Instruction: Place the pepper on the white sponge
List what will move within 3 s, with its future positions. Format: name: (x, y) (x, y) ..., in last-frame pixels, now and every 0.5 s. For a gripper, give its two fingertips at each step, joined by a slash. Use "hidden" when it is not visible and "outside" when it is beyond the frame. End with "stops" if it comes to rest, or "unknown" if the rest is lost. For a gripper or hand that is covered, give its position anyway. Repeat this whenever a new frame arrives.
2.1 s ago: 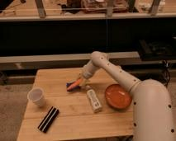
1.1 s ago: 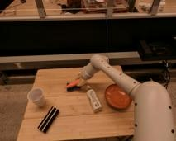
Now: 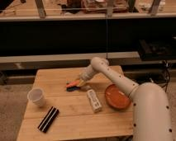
robot's right gripper: (76, 81)/(76, 81) (76, 81)/(76, 80) (76, 81)/(76, 80) (76, 82)/(75, 79) (77, 87)/(74, 75) (78, 88)/(74, 74) (78, 88)/(74, 73)

